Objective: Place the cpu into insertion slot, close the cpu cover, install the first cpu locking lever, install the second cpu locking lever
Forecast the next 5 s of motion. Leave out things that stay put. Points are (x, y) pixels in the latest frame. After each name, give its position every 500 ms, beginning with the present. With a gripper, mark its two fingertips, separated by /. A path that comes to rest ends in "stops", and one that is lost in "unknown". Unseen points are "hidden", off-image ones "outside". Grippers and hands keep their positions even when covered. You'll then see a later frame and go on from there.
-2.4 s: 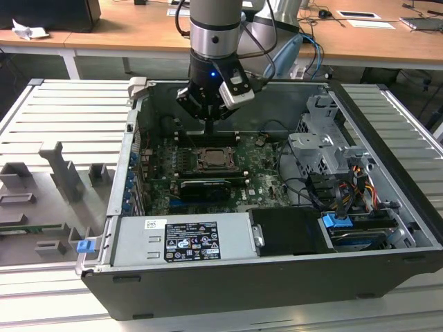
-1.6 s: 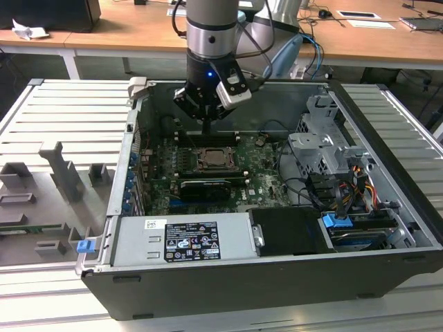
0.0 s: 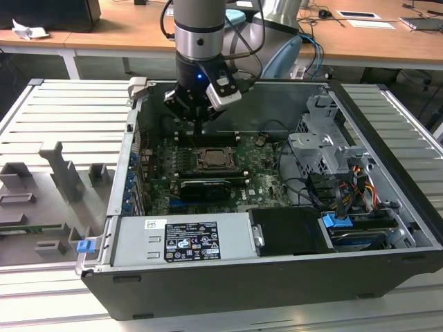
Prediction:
gripper: (198, 136)/(198, 136) (196, 137)/(196, 137) (192, 137)/(192, 137) (189, 138)/(189, 138) (183, 139)/(183, 139) (179, 139)/(179, 139) (178, 136)/(178, 136) (177, 135)/(176, 135) (177, 134)/(177, 134) (178, 134)/(178, 134) (181, 134)/(181, 134)

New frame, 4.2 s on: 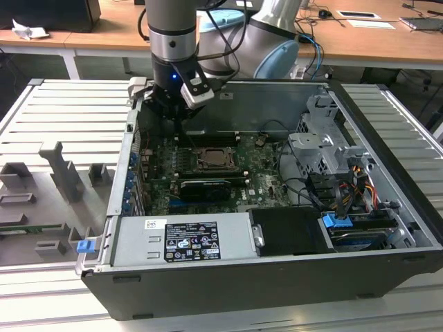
gripper: (178, 134)/(178, 134) (179, 134)/(179, 134) (182, 134)/(182, 134) (184, 134)/(184, 134) (186, 134)/(185, 134) (187, 134)/(187, 134) (188, 134)/(188, 134) (189, 134)/(189, 134) (190, 134)/(190, 134) stops

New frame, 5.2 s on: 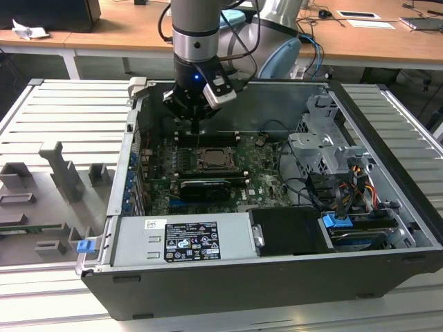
metal cpu locking lever: (199, 138) (206, 141) (211, 142) stops
gripper: (195, 134)/(195, 134) (200, 134)/(200, 134) (204, 134)/(203, 134) (204, 132)/(203, 132) (204, 135)/(204, 135) (205, 137)/(204, 137) (205, 138)/(205, 138) (206, 138)/(206, 138) (207, 138)/(207, 138) (215, 138)/(214, 138) (215, 139)/(215, 139)

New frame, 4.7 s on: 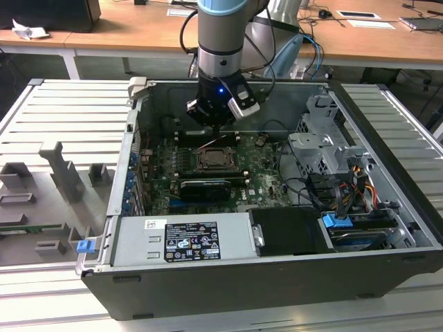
gripper: (215, 138)/(215, 138) (215, 140)/(215, 140) (215, 141)/(215, 141) (215, 142)/(215, 142) (215, 143)/(215, 143) (218, 144)/(217, 144) (220, 144)/(219, 144) stops

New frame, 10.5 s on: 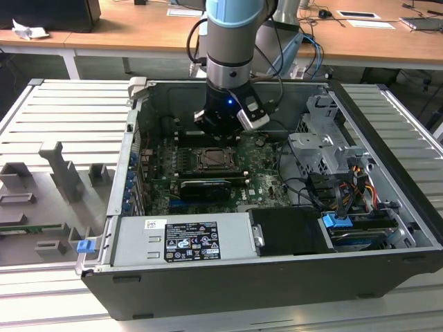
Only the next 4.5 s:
gripper: (222, 148)/(222, 148) (222, 151)/(222, 151) (223, 153)/(223, 153) (223, 152)/(223, 152) (224, 157)/(224, 157) stops

